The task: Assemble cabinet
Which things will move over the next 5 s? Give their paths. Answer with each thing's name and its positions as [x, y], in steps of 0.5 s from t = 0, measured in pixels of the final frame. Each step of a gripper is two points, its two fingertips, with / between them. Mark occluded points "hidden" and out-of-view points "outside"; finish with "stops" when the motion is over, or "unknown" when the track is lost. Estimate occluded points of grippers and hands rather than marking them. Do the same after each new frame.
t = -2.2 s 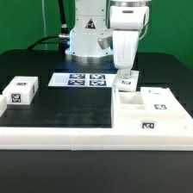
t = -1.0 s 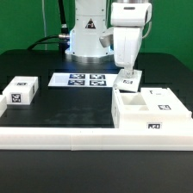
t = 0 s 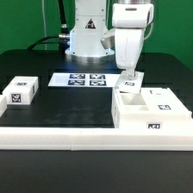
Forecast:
white cabinet door with handle: [130, 81] [130, 82] [130, 83] [128, 84] [128, 84] [129, 87] [130, 90] [132, 94] [133, 98] [134, 100] [134, 100]
gripper: [131, 77]/[131, 76] [130, 78]/[131, 77] [131, 79]/[131, 78] [128, 79]/[128, 78] [127, 79]/[127, 78] [128, 82]/[128, 81] [128, 84]/[128, 83] [130, 89]/[129, 88] [132, 97]/[131, 96] [132, 98]/[131, 96] [134, 103]/[129, 92]

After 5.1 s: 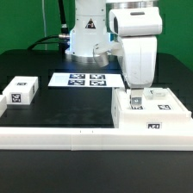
gripper: [135, 104]/[129, 91] [128, 93]/[127, 83] [128, 78]/[135, 71] [124, 76]/[144, 71] [119, 81]/[152, 75] [123, 80]/[161, 75] [127, 85]/[163, 82] [123, 89]/[158, 87] [121, 94]/[156, 93] [119, 100]/[154, 98] [120, 104]/[155, 102]

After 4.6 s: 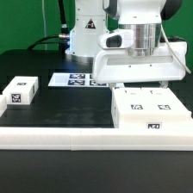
white cabinet door with handle: [134, 100] [134, 100] [134, 100] [134, 100] [134, 98] [134, 97] [134, 96] [136, 84] [134, 81] [128, 83] [124, 86]
white cabinet body: [149, 109] [149, 109] [149, 109] [149, 109] [149, 108] [149, 107] [149, 106] [151, 98] [148, 96] [143, 96] [139, 97]
gripper: [120, 102]/[155, 100] [120, 104]/[155, 102] [119, 105]/[154, 104] [120, 106]/[156, 105] [132, 106]/[145, 105] [133, 106]/[143, 105] [133, 100]/[143, 99] [135, 86]/[145, 85] [130, 85]/[141, 84] [132, 82]/[142, 81] [129, 76]/[139, 76]

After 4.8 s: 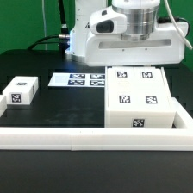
white cabinet door with handle: [123, 87] [126, 85] [128, 79] [130, 73] [128, 71] [127, 67] [126, 67] [126, 63] [125, 61] [122, 61] [119, 63]
white cabinet body: [138, 97] [140, 95] [142, 89] [144, 84] [141, 81] [140, 76] [138, 74] [138, 70] [137, 67] [135, 67] [132, 68]
gripper: [127, 82]/[137, 82] [130, 76]/[140, 76] [132, 64]/[143, 63] [133, 61]/[144, 60] [133, 54]/[144, 54] [134, 50]/[144, 50] [132, 47]/[142, 47] [132, 43]/[143, 43] [132, 41]/[142, 40] [133, 39]/[143, 39] [133, 39]/[143, 39]

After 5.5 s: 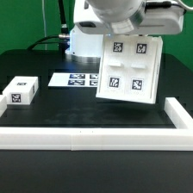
white cabinet door with handle: [116, 65] [110, 70] [109, 69] [108, 69] [107, 71] [99, 75] [91, 78] stops
white cabinet body: [129, 69] [124, 73] [122, 73] [121, 72] [121, 74] [121, 77] [120, 79] stops
gripper: [130, 38]/[140, 38] [126, 42]/[136, 42] [117, 41]/[147, 42] [115, 41]/[149, 42] [114, 41]/[150, 38] [113, 40]/[148, 36] [114, 36]/[150, 32] [117, 27]/[152, 23] [116, 30]/[150, 27] [113, 38]/[147, 37] [104, 49]/[136, 48]

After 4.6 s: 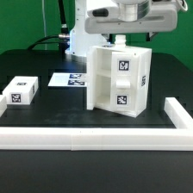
gripper: [112, 41]/[145, 40] [105, 49]/[137, 48] [100, 48]/[132, 47] [89, 54]/[120, 52] [89, 54]/[120, 53] [72, 61]/[103, 61] [70, 62]/[101, 61] [57, 63]/[88, 63] [35, 66]/[66, 65] [35, 67]/[66, 66] [20, 72]/[52, 71]

